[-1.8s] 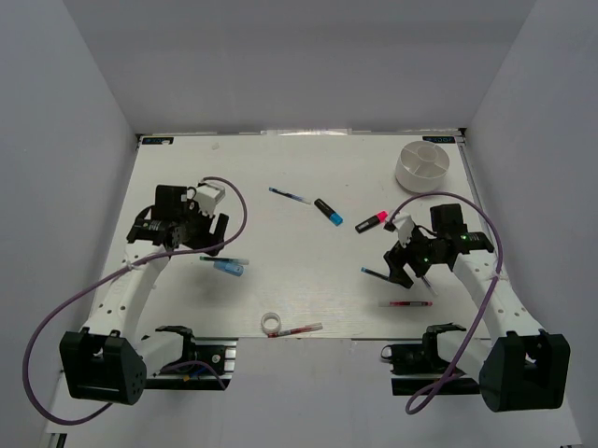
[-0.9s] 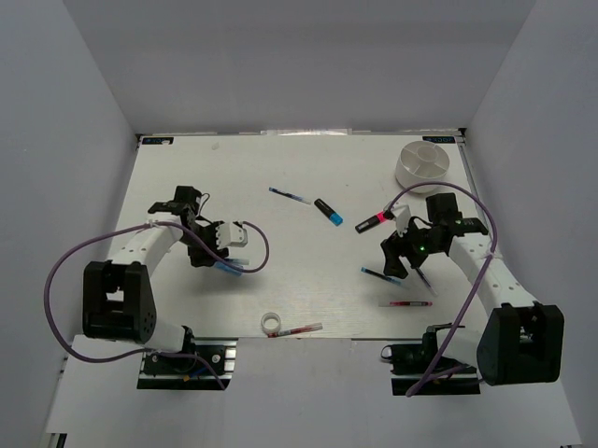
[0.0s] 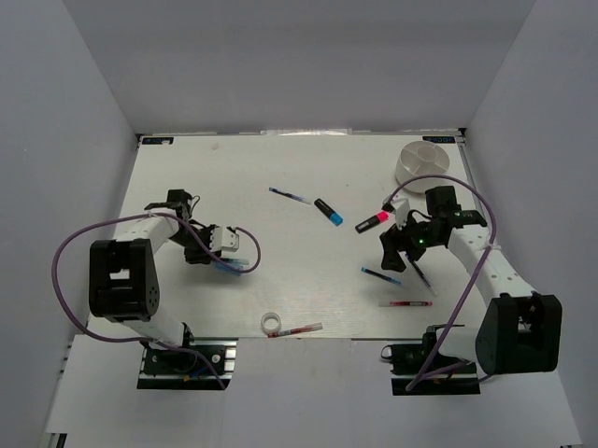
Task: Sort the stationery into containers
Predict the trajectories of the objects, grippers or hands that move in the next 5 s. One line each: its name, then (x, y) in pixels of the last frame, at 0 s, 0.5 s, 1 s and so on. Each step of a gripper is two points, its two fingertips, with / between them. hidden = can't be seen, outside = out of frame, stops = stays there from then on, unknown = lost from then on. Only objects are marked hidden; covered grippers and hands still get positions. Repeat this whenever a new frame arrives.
green pen with clear cap: (224, 260) (225, 259) (234, 225) (251, 194) (261, 200) (263, 209) (268, 212) (279, 208) (369, 144) (445, 132) (439, 141)
robot's left gripper: (210, 252)/(209, 263) (212, 261)/(211, 265) (216, 232)/(216, 233) (241, 205)/(242, 206) (255, 222)/(255, 223) (256, 228)/(256, 229) (256, 228)/(256, 229) (254, 218)/(258, 236) (229, 191)/(249, 199) (221, 197)/(244, 200) (221, 198)/(244, 200)
robot's right gripper: (382, 266)/(398, 250) (381, 259)/(396, 243) (374, 221)/(388, 207) (342, 175)/(347, 165) (300, 187)/(301, 170) (279, 191)/(280, 179) (274, 191)/(273, 187) (276, 189)/(276, 188) (369, 122)/(370, 121) (456, 114)/(457, 114) (448, 121)/(449, 121)

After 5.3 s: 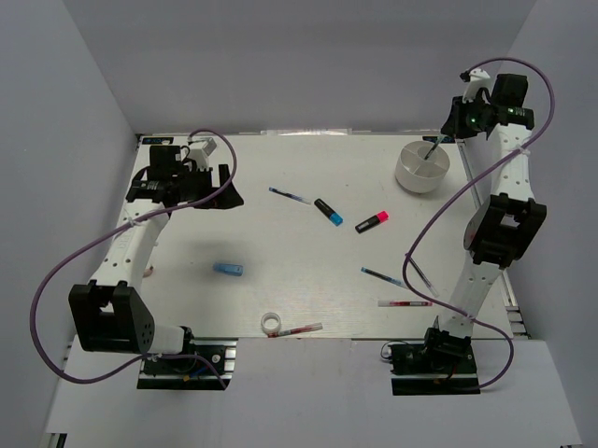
red pen with clear cap: (295, 330) (295, 330) (295, 330) (295, 330) (295, 330) (295, 330) (295, 329) (292, 325) (300, 315) (323, 282) (307, 224)
clear tape roll: (271, 323) (271, 323) (271, 323) (271, 323) (271, 323) (271, 323) (271, 323) (270, 324) (253, 313) stops
robot's left gripper: (218, 200)/(242, 201) (214, 204)/(239, 209) (265, 258)/(272, 276) (299, 314)/(299, 328) (295, 316)/(296, 330) (298, 320)/(298, 334) (296, 320)/(296, 332) (290, 313)/(291, 327) (291, 318)/(291, 322) (325, 282)/(326, 284) (305, 225)/(306, 226)
robot's right gripper: (443, 130)/(446, 130) (433, 133)/(458, 128) (422, 173)/(447, 167) (420, 195)/(443, 190) (421, 198)/(444, 192) (421, 198)/(444, 193) (421, 198)/(444, 193) (421, 198)/(444, 193) (420, 199)/(443, 194) (415, 183)/(435, 178) (378, 182)/(385, 180)

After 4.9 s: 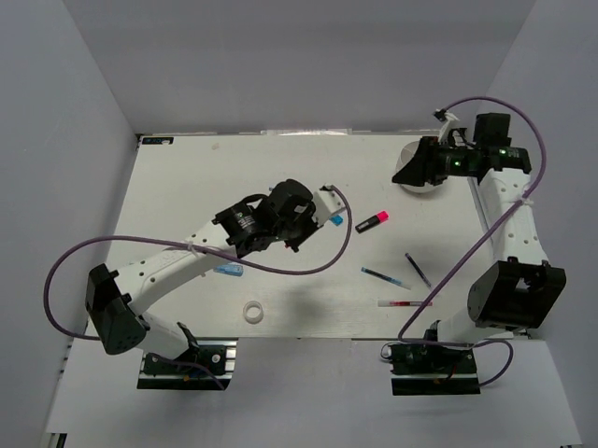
red pen with clear cap: (309, 228) (304, 218) (306, 216) (310, 214) (331, 200) (379, 170) (450, 129) (441, 140) (433, 151) (432, 152) hidden
robot's left gripper: (307, 230)/(308, 232) (295, 217)/(297, 218) (301, 219)/(303, 221) (303, 219)/(304, 220) (291, 206)/(312, 231) (225, 185)/(255, 193) (235, 192)/(262, 201) (238, 193)/(265, 203) (250, 191)/(274, 201) (285, 169)/(298, 183) (280, 172)/(291, 186)
robot's right gripper: (391, 179)/(401, 177) (341, 196)/(347, 194) (319, 201)/(325, 202) (318, 199)/(319, 200) (322, 199)/(323, 199) (400, 131)/(402, 131) (455, 124)/(457, 124) (450, 132)/(452, 131) (434, 144)/(449, 142) (427, 153)/(441, 152) (425, 159)/(438, 157)

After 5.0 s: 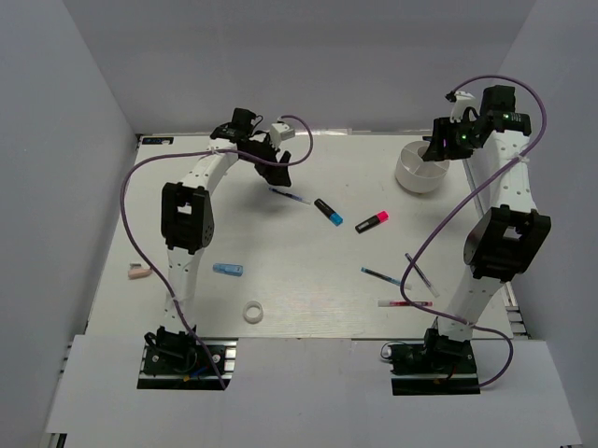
dark blue pen: (290, 196) (290, 196) (290, 206) (289, 210) (291, 209) (288, 217) (294, 210) (302, 218) (308, 218) (310, 217) (313, 218)
robot's left gripper: (281, 172)/(291, 185) (277, 183)/(288, 196) (275, 193)/(285, 206) (271, 216)/(279, 227) (277, 213)/(283, 221) (286, 219)/(287, 220) (284, 218)/(285, 220) (295, 229)/(296, 230) (298, 224)/(299, 225) (301, 223)/(302, 225) (304, 225)/(305, 226)
robot's right gripper: (425, 159)/(439, 157) (422, 161)/(435, 159) (421, 162)/(433, 161) (420, 162)/(433, 161) (420, 161)/(432, 160) (416, 160)/(433, 158) (377, 192)/(387, 190) (343, 197)/(350, 194) (332, 205)/(338, 206) (329, 204)/(333, 208) (328, 206)/(329, 208)

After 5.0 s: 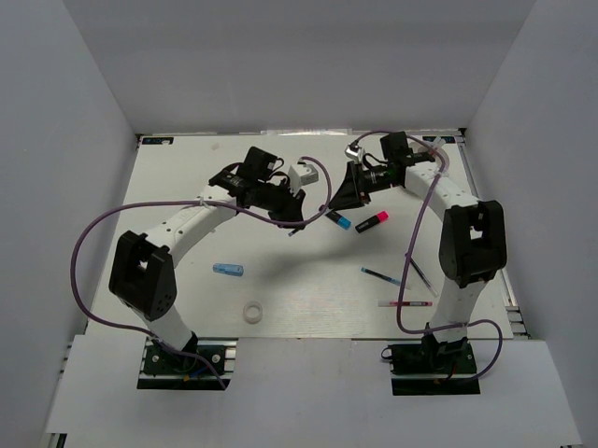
dark blue pen: (313, 218) (314, 216) (394, 162) (448, 146) (442, 147) (435, 151) stops
light blue pen: (386, 278) (386, 278) (386, 278) (386, 278) (386, 278) (386, 278) (386, 278) (386, 278) (385, 278) (376, 280) (322, 288)
robot's left gripper: (304, 225)/(305, 226) (297, 218)/(308, 232) (265, 200)/(286, 214) (265, 208)/(286, 221) (266, 212)/(286, 226) (272, 216)/(291, 230) (301, 232)/(307, 247) (369, 257)/(370, 272) (374, 270)/(373, 283) (363, 279)/(363, 281) (309, 289)/(309, 291)
robot's right gripper: (328, 206)/(329, 208) (329, 203)/(330, 204) (415, 144)/(417, 143) (459, 139)/(461, 138) (451, 139)/(453, 139) (441, 148)/(445, 147) (430, 142)/(444, 140) (439, 157)/(452, 157) (441, 159)/(451, 160) (440, 162)/(451, 163) (432, 164)/(441, 165)

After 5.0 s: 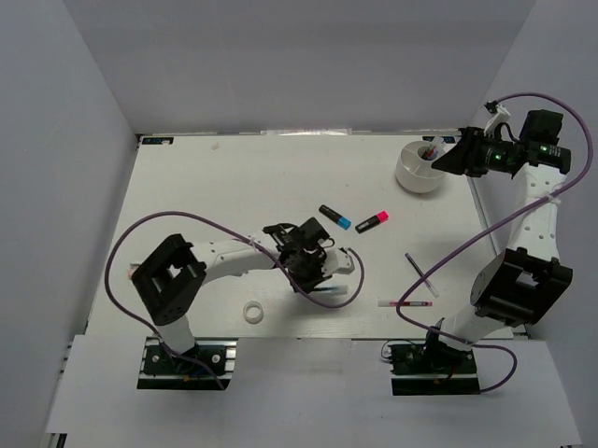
light blue pen: (322, 289) (320, 228) (324, 225) (327, 223) (333, 219) (379, 186) (449, 119) (438, 138) (433, 152) stops
robot's left gripper: (309, 289)/(309, 291) (306, 235)/(307, 237) (310, 230)/(311, 232) (314, 232)/(315, 233) (307, 224)/(322, 248) (273, 204)/(296, 223) (272, 209)/(295, 227) (274, 211)/(297, 229) (275, 211)/(297, 229) (275, 218)/(296, 236) (279, 221)/(300, 237)
robot's right gripper: (432, 164)/(441, 165) (385, 195)/(391, 197) (349, 213)/(351, 218) (343, 212)/(345, 217) (342, 213)/(343, 214) (391, 176)/(393, 176) (451, 121)/(454, 120) (447, 136)/(449, 135) (431, 142)/(448, 139) (429, 216)/(437, 213) (418, 265)/(425, 263)

